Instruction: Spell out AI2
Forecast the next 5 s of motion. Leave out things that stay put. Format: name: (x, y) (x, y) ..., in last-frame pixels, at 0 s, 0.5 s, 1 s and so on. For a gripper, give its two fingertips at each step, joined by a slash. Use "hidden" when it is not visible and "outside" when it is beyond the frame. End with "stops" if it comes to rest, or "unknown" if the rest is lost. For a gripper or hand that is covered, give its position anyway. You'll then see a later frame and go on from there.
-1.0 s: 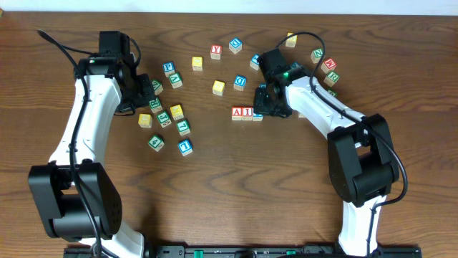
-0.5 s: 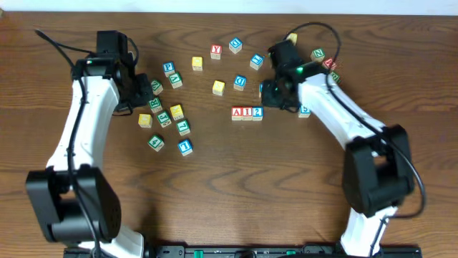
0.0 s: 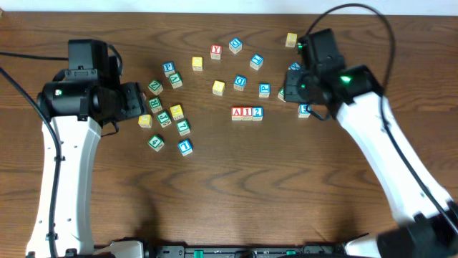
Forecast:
robot's left gripper: (114, 110)/(145, 103) (111, 112)/(149, 103) (111, 112)/(149, 103) (111, 112)/(149, 103) (111, 112)/(149, 103) (111, 112)/(149, 103) (111, 112)/(149, 103) (111, 112)/(149, 103) (109, 111)/(147, 102) (89, 116)/(133, 108) (97, 126)/(140, 122)
robot's right gripper: (287, 86)/(306, 87) (311, 93)/(355, 97) (318, 100)/(364, 104) (352, 69)/(398, 81) (358, 116)/(396, 125) (342, 140)/(374, 147) (339, 142)/(372, 148) stops

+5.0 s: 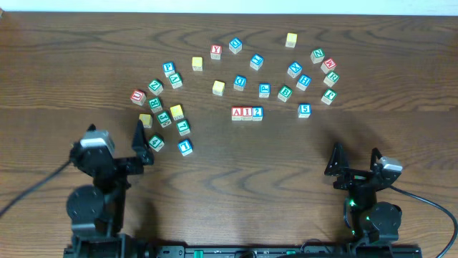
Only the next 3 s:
robot's left gripper: (97, 126)/(140, 122) (109, 142)/(149, 140) (114, 148)/(152, 146) stops

